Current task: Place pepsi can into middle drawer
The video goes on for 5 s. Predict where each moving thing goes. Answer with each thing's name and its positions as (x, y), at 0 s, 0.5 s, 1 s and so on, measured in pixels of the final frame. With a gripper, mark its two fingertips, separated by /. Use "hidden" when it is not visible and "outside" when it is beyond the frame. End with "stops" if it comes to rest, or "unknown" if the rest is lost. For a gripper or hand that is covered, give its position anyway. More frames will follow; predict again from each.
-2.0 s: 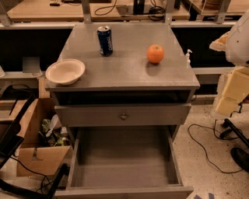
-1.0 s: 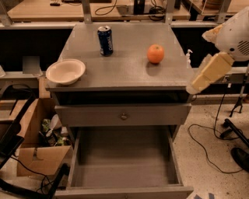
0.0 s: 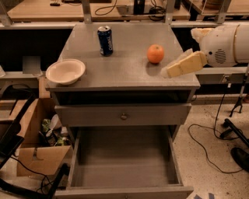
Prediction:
robot gripper: (165, 75)/(163, 71) (161, 74)/(160, 69) (149, 69)/(147, 65) (127, 57)/(126, 53) (110, 49)/(110, 45) (98, 43)/(100, 39) (93, 41)/(96, 37) (89, 42)/(94, 37) (88, 40)/(95, 34) (88, 38)/(96, 33) (89, 38)/(96, 33)

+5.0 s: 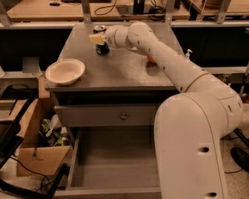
blue pepsi can: (101, 40) (97, 35) (104, 31) (117, 26) (130, 21) (142, 47) (147, 59) (149, 71) (151, 87) (152, 104) (147, 115)
robot gripper: (89, 38)/(96, 33) (85, 33)/(92, 28) (92, 28)/(98, 22) (103, 23)/(110, 16) (114, 18)/(122, 10) (127, 46)/(135, 34) (133, 59)/(141, 45) (136, 71)/(143, 57) (138, 88)/(145, 73) (140, 106)/(146, 90) (136, 118)/(142, 102)

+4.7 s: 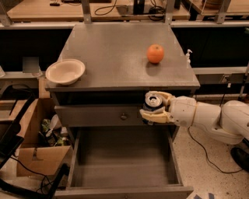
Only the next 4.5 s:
blue pepsi can: (152, 110) (145, 118) (131, 134) (119, 144) (115, 147) (108, 151) (101, 154) (97, 157) stops
robot gripper: (140, 112)/(147, 96) (133, 122)/(140, 105) (121, 138)/(126, 122) (111, 149)/(114, 133) (106, 154)/(110, 138) (99, 156)/(103, 140) (93, 159)/(97, 144) (89, 161)/(92, 148) (88, 162)/(92, 146) (86, 163)/(93, 144)

